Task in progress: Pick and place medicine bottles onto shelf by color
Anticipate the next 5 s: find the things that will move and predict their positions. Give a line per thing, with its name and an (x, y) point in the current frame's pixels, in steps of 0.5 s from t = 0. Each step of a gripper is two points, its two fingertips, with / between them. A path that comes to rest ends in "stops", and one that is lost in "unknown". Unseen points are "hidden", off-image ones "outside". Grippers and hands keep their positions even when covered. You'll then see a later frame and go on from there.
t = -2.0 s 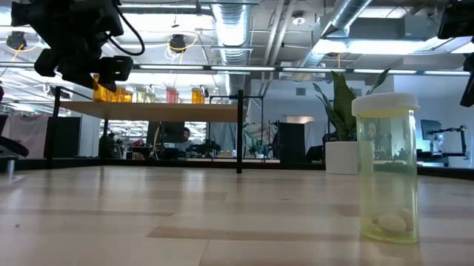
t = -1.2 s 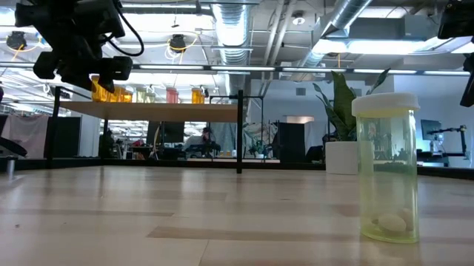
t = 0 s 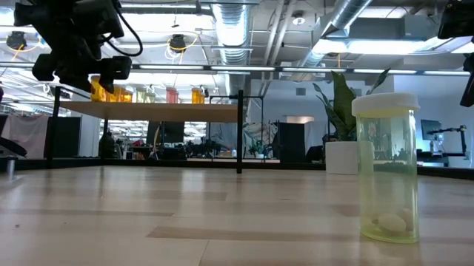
robot's left gripper: (94, 96)/(109, 96) (93, 97)/(112, 97) (92, 90)/(112, 88) (97, 77)/(117, 74) (111, 50)/(128, 47) (159, 2)/outside outside outside (305, 29)/outside (322, 74)/(328, 39) (389, 130)/(442, 116)

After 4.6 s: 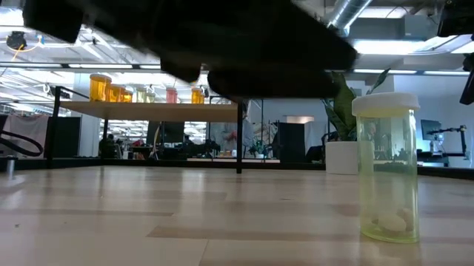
light green medicine bottle: (387, 168) (389, 162) (391, 156) (393, 150) (353, 44) (270, 40) (195, 51) (152, 70) (139, 82) (136, 88) (133, 89)
robot's left gripper: (331, 85)/(342, 56) (405, 136)/outside (387, 171)/(426, 181) (406, 165)/(422, 166) (361, 61)/(373, 54) (278, 42)/(287, 38) (197, 52)/(203, 51) (151, 74)/(156, 73) (139, 88)/(146, 88) (140, 97)/(146, 96) (136, 95)/(143, 95)

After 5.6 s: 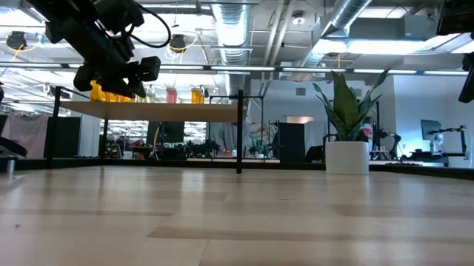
robot's left gripper: (136, 98)/(143, 97) (135, 98)/(142, 98) (136, 100)/(143, 99) (132, 101)/(139, 100) (132, 101)/(138, 100) (131, 103)/(138, 102) (130, 104)/(136, 103) (126, 106)/(135, 105) (127, 105)/(137, 103) (125, 101)/(138, 99) (123, 101)/(139, 98)

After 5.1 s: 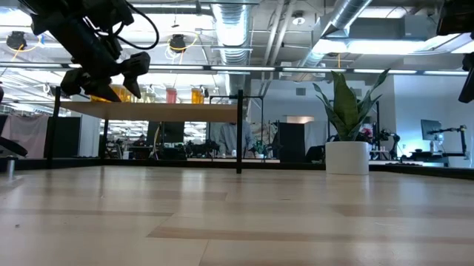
robot's left gripper: (122, 102)/(139, 98) (124, 98)/(142, 93) (126, 90)/(143, 84) (129, 81)/(146, 75) (136, 58)/(150, 51) outside outside outside outside outside outside
robot's right gripper: (471, 87)/(463, 101) (471, 87)/(463, 101) (471, 87)/(463, 101) (471, 87)/(463, 101) (471, 87)/(463, 101) (471, 87)/(463, 101) (471, 87)/(463, 101) (467, 88)/(456, 100) (406, 45)/(413, 71) (381, 13)/(388, 47) outside/(393, 11)

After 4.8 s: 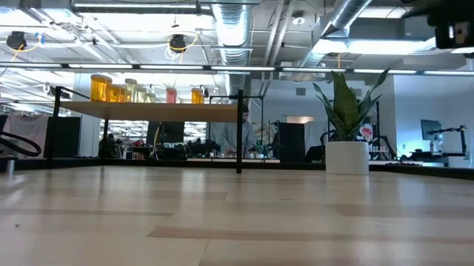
pink medicine bottle: hidden hidden hidden hidden hidden hidden hidden hidden (436, 139) (337, 131) (263, 141)
robot's right gripper: outside/(401, 22) outside outside outside outside outside outside outside outside (318, 105)/(328, 114) (261, 125)/(271, 128)

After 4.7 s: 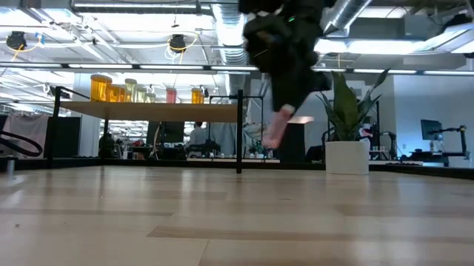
pink medicine bottle: (278, 126) (253, 151) (251, 155) (248, 158) stops
robot's right gripper: (284, 108)/(295, 116) (254, 135)/(264, 137) (249, 147)/(258, 147) (245, 147)/(258, 148) (285, 102)/(293, 107) (425, 8)/(419, 26) outside outside outside outside outside

